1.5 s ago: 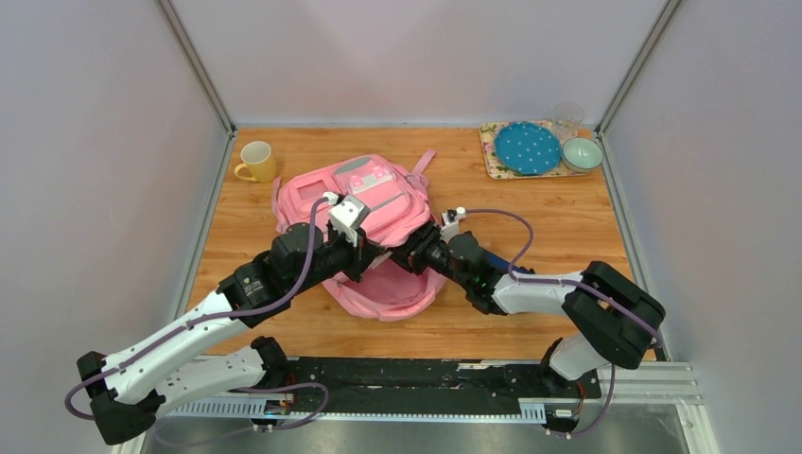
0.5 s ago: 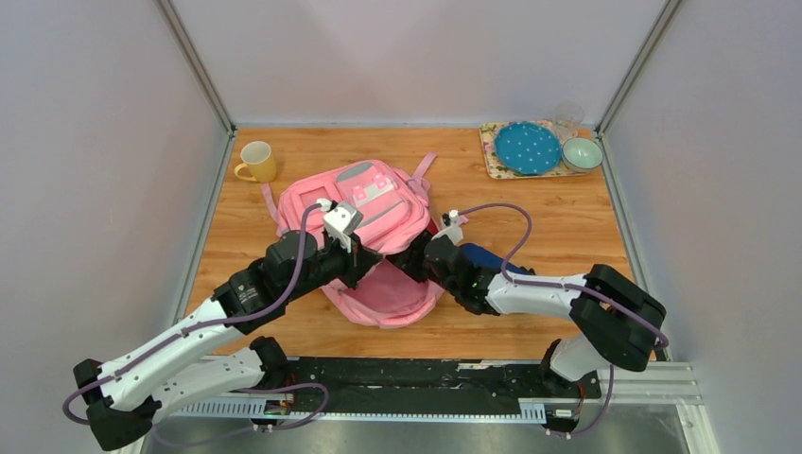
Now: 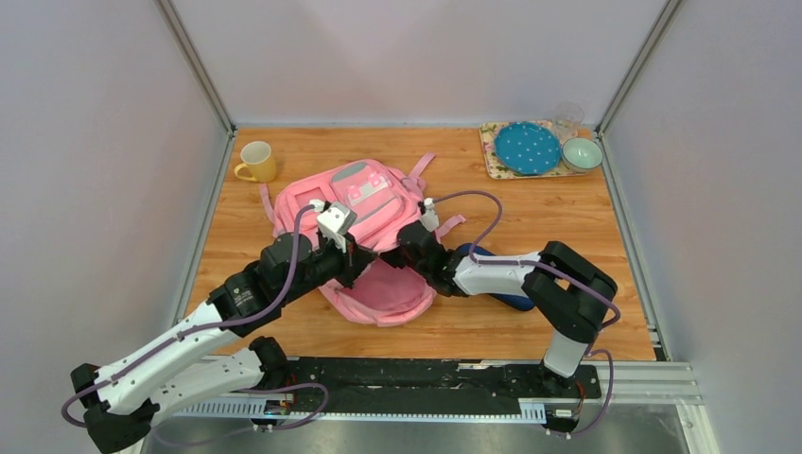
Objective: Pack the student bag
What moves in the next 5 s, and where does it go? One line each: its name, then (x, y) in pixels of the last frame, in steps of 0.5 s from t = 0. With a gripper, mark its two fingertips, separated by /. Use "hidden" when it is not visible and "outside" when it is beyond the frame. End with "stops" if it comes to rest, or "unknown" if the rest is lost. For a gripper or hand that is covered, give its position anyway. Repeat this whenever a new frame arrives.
pink backpack: (360, 240) (360, 242) (361, 244) (361, 246) (361, 246) (361, 245) (361, 245) (364, 245) (373, 246) stops
robot's left gripper: (378, 254)/(378, 254) (376, 260)/(376, 260) (368, 265)/(387, 276) (318, 274)/(345, 277) (298, 302)/(327, 299) (308, 296)/(333, 292) (322, 290)/(327, 289) (333, 290)/(335, 290) (355, 290)/(357, 290) (360, 285)/(362, 285) (362, 285)/(364, 285)
robot's right gripper: (368, 243)/(369, 244) (380, 267)/(396, 273) (418, 290)/(435, 293) (463, 290)/(478, 295) (424, 313)/(444, 315) (409, 322)/(429, 322) (403, 324)/(424, 323) (400, 326)/(422, 325) (414, 298)/(435, 300) (404, 341)/(419, 335) (374, 334)/(392, 328)

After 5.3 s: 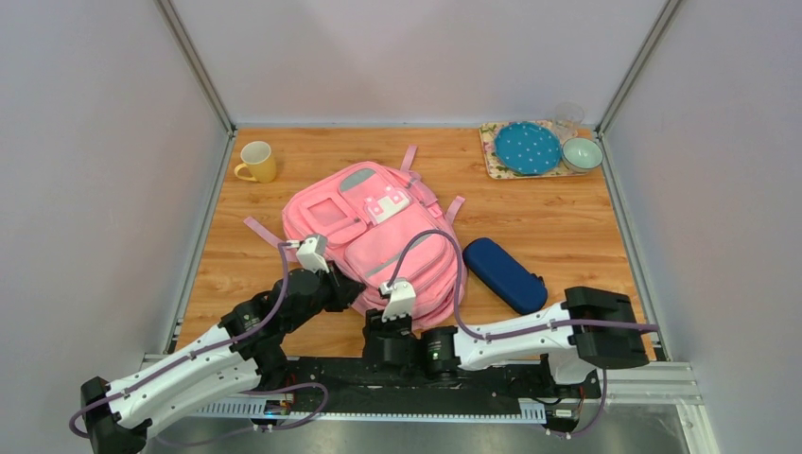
robot's left gripper: (363, 284)/(364, 284) (363, 282)/(364, 282) (363, 281)/(364, 281) (358, 281)/(359, 280) (342, 285)/(343, 285) (312, 287)/(337, 285) (322, 306)/(345, 299) (338, 319)/(359, 308) (360, 314)/(360, 314) (355, 304)/(355, 304) (341, 299)/(341, 299)
robot's right gripper: (365, 328)/(382, 324) (367, 318)/(383, 316) (376, 308)/(381, 308) (382, 313)/(382, 313) (387, 331)/(387, 331) (388, 340)/(388, 340) (385, 343)/(385, 343) (385, 339)/(386, 339) (388, 342)/(388, 341) (376, 345)/(376, 345) (364, 334)/(364, 334)

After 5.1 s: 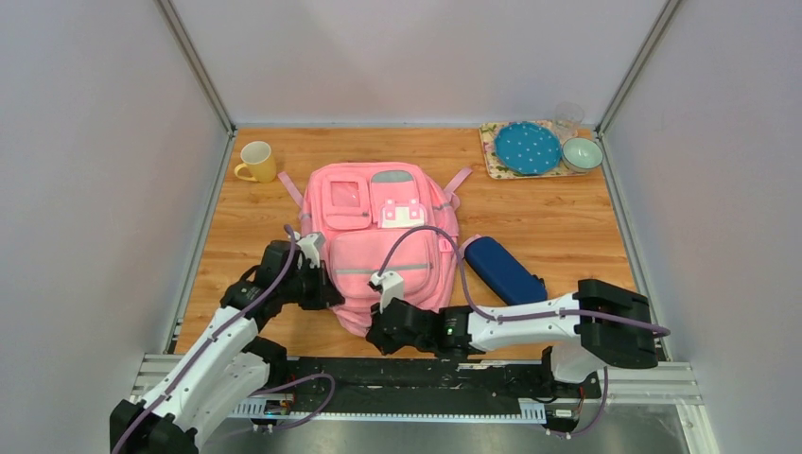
robot's left gripper: (340, 299)/(340, 299) (341, 298)/(341, 298) (338, 292)/(338, 292) (337, 285)/(337, 285) (324, 270)/(335, 263) (326, 250)/(334, 245) (332, 258)/(339, 253) (335, 269)/(342, 264) (349, 266)/(363, 270) (375, 277)/(392, 296) (369, 268)/(390, 286)
robot's right gripper: (370, 335)/(370, 335) (384, 336)/(384, 336) (403, 329)/(403, 329) (408, 322)/(409, 322) (400, 333)/(405, 331) (437, 299)/(460, 303) (445, 287)/(463, 293) (429, 285)/(434, 287) (431, 281)/(431, 281) (429, 280)/(429, 280) (423, 275)/(423, 275)

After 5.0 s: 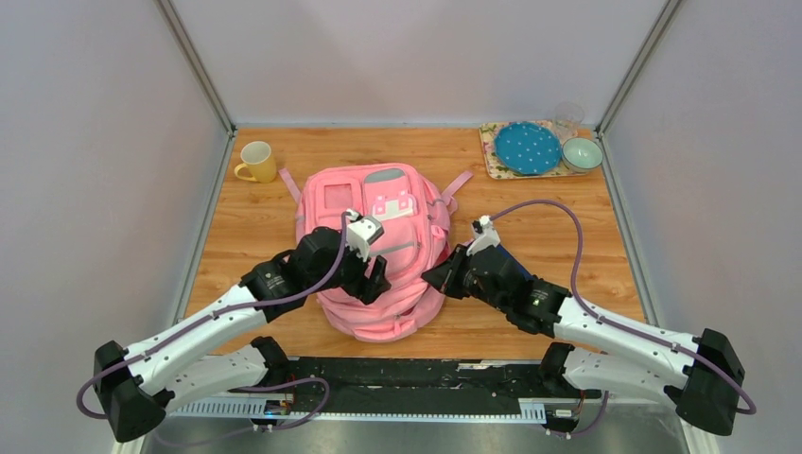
robot's left gripper: (369, 267)/(390, 285) (374, 258)/(395, 279) (387, 267)/(392, 274) (387, 265)/(387, 265) stops
robot's right gripper: (423, 275)/(423, 275) (420, 279)/(420, 279) (421, 279)/(421, 279) (424, 275)/(450, 281) (431, 290)/(445, 292) (394, 335)/(410, 331) (384, 335)/(398, 331) (379, 333)/(389, 329) (387, 333)/(399, 329) (394, 332)/(399, 330) (398, 332)/(398, 332)

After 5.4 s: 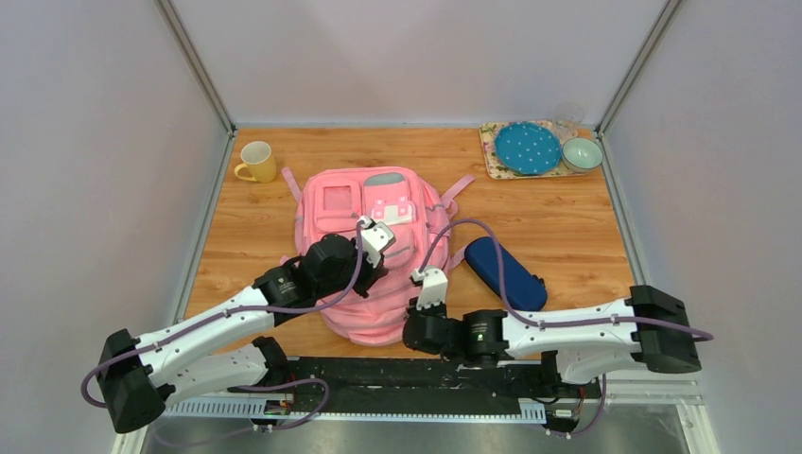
pink backpack: (373, 253) (371, 255) (365, 263) (360, 269) (358, 272) (359, 273) (364, 273) (366, 274) stops
robot's left gripper: (385, 269)/(385, 269) (383, 271)/(383, 271) (372, 284)/(372, 284) (364, 293)/(364, 293) (362, 297)/(362, 297) (362, 300)/(362, 300) (371, 296)/(371, 296) (368, 288)/(368, 288) (362, 299)/(362, 299) stops
robot's right gripper: (408, 324)/(408, 324) (429, 313)/(429, 313) (432, 310)/(432, 310) (433, 303)/(433, 303) (437, 284)/(437, 284) (438, 273)/(438, 273) (445, 275)/(445, 275) (445, 282)/(445, 282) (441, 272)/(456, 273) (437, 246)/(457, 251) (435, 248)/(435, 248)

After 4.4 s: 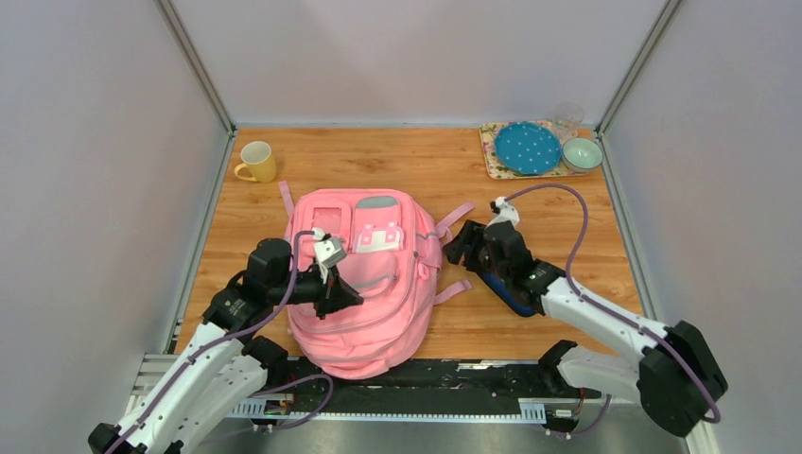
pink backpack: (362, 280) (362, 281) (383, 269) stops
robot's left gripper: (362, 300)/(362, 300) (360, 297)/(360, 297) (371, 280)/(371, 280) (368, 284)/(368, 284) (365, 289)/(365, 289) stops
robot's right gripper: (444, 248)/(464, 253) (431, 249)/(431, 249) (462, 262)/(462, 262) (463, 251)/(475, 253) (441, 265)/(450, 260) (440, 263)/(446, 259) (438, 267)/(443, 263) stops

